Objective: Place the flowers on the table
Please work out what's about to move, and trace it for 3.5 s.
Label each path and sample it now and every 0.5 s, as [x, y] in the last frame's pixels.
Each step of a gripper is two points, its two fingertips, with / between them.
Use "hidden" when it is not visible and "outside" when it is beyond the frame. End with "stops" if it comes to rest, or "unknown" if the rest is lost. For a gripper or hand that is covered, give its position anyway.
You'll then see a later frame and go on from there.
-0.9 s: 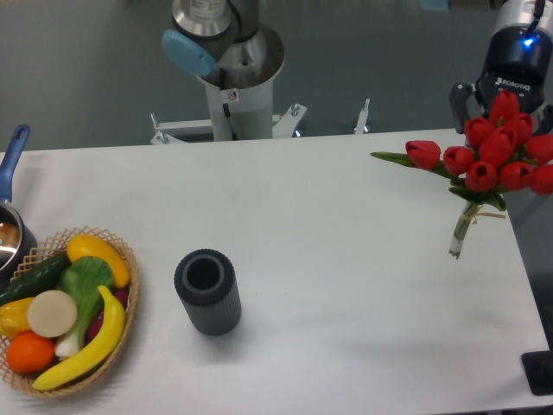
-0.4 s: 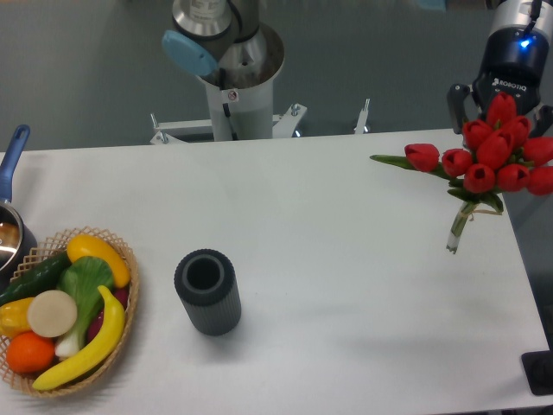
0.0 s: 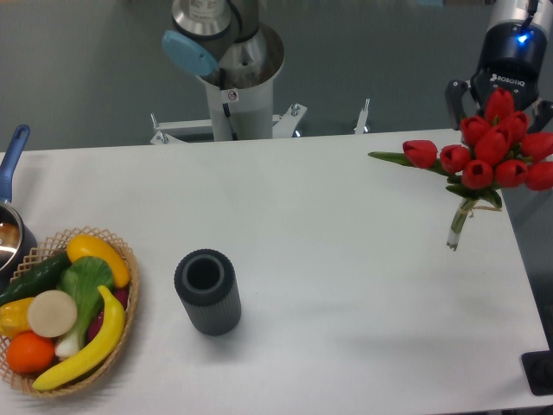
red tulip bouquet: [484, 167] [475, 181] [429, 227] [398, 250] [372, 269] [364, 275] stops
gripper: [497, 170]/[468, 162] [491, 183]/[462, 178] [452, 214]/[426, 209] [412, 239]/[391, 231] [391, 261]/[372, 251] [380, 272]/[361, 262] [443, 245]/[390, 230] [493, 189]/[435, 176]

